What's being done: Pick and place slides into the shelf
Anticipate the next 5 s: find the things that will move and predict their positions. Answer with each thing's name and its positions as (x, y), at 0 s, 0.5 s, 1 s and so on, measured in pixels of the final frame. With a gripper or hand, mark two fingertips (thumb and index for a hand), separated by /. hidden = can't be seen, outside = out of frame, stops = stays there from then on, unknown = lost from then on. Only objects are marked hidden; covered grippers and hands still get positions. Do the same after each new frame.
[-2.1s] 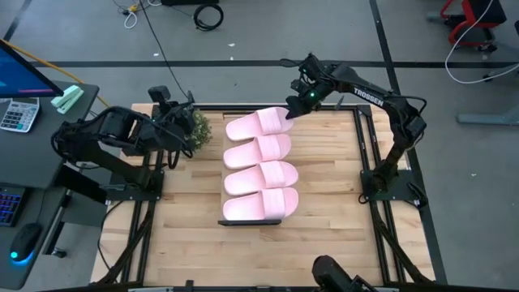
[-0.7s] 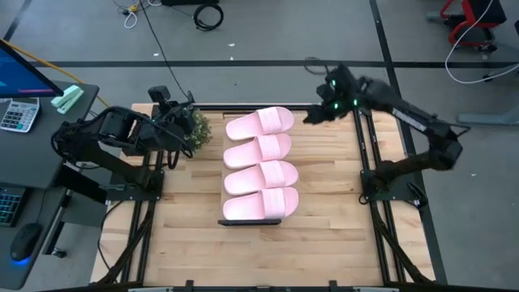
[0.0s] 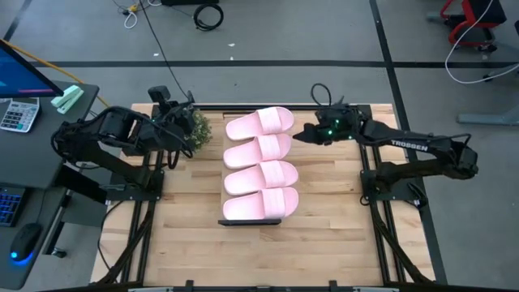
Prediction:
robot's right gripper: (292, 137)/(298, 138) (293, 125)/(299, 126) (287, 131)/(291, 131) (282, 141)/(286, 141) (284, 145)/(285, 145) (286, 149)/(287, 149) (284, 147)/(285, 147) (289, 152)/(290, 152) (289, 156)/(292, 156) (294, 151)/(298, 151) (296, 123)/(300, 123)

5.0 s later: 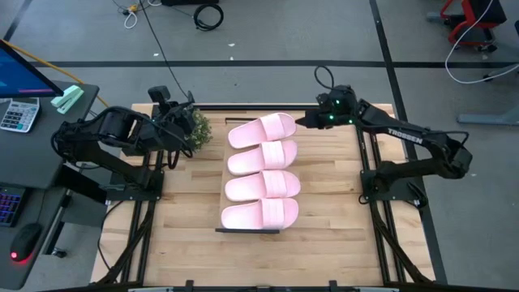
pink slide sandal: (262, 131) (261, 129) (254, 124) (251, 129) (249, 135) stops
robot's right gripper: (295, 122)/(299, 122) (290, 123)/(291, 123) (284, 116)/(285, 116) (271, 129)/(272, 129) (275, 133)/(276, 133) (277, 130)/(278, 131) (279, 132)/(282, 132) (281, 131)/(281, 131) (281, 132)/(282, 132) (282, 133)/(284, 132) (283, 128)/(288, 128)

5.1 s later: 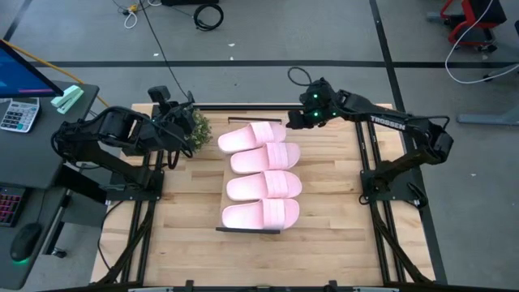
robot's left gripper: (191, 102)/(194, 108) (195, 109)/(197, 114) (201, 117)/(202, 120) (215, 152)/(215, 152) (201, 153)/(201, 153) (190, 157)/(190, 157) (193, 160)/(193, 160) (197, 164)/(197, 164) (201, 171)/(201, 171) stops
robot's right gripper: (285, 127)/(289, 126) (303, 134)/(303, 134) (308, 156)/(308, 156) (308, 161)/(308, 161) (307, 160)/(307, 160) (306, 160)/(306, 160) (304, 161)/(304, 161) (304, 161)/(304, 161) (307, 160)/(307, 160) (314, 171)/(314, 171) (323, 171)/(323, 171)

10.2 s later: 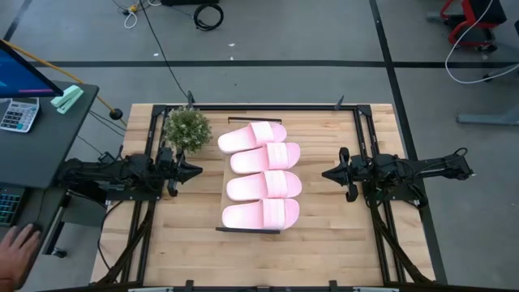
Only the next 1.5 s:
human hand: (1, 243)/(15, 227) (2, 233)/(17, 225) (7, 232)/(22, 226) (11, 232)/(27, 226)

